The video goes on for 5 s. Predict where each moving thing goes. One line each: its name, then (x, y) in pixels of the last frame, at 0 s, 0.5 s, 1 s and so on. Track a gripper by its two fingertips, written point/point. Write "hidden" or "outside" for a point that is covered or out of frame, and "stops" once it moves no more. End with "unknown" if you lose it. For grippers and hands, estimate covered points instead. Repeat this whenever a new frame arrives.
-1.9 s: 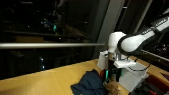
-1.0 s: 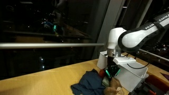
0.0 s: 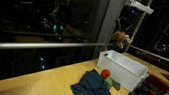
red plush radish with green leaves: (110, 79) (110, 80) (110, 80) (110, 80) (110, 80) (110, 80) (110, 80) (110, 80) (110, 80) (110, 75) (110, 68)
gripper: (120, 35)/(119, 35) (131, 37)/(130, 37) (132, 44)/(128, 42) (129, 45)/(121, 42) (120, 57)/(111, 56) (121, 71)/(111, 71) (116, 74)/(107, 74) (112, 74)/(103, 74) (113, 79)/(104, 80) (113, 84)/(106, 85) (110, 83)/(109, 83)

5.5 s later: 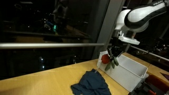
red plush radish with green leaves: (109, 61) (118, 64) (125, 67) stops
gripper: (113, 62)/(112, 62) (128, 44)/(127, 44) (136, 45)/(130, 43) (132, 46)/(123, 43) (118, 56)/(107, 56) (106, 66)/(95, 70) (104, 72)/(94, 75) (100, 75)/(90, 79) (96, 76)/(89, 80) (95, 73)/(93, 73) (97, 68)/(97, 68)

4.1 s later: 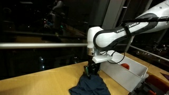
gripper: (96, 76)/(90, 79) (95, 71)/(94, 71) (98, 67)/(97, 68) (101, 71)/(95, 74) (100, 75)/(92, 80) (96, 75)/(91, 78) (94, 72)/(93, 72) (95, 71)/(94, 71) (97, 74)/(91, 77) (96, 81)/(92, 84) (96, 82)/(94, 83)

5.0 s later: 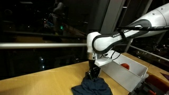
dark blue cloth: (92, 87) (97, 73) (102, 59) (109, 46) (127, 46) (127, 55) (126, 59) (125, 64) (125, 66) stops
gripper: (96, 82)/(94, 83) (99, 78)/(97, 79) (103, 57)/(101, 58) (115, 37)/(114, 36) (133, 39)/(132, 38) (132, 50)/(131, 50) (130, 54)/(128, 53) (131, 55)/(126, 53) (133, 56)/(125, 53) (133, 57)/(126, 54) (133, 57)/(126, 55)

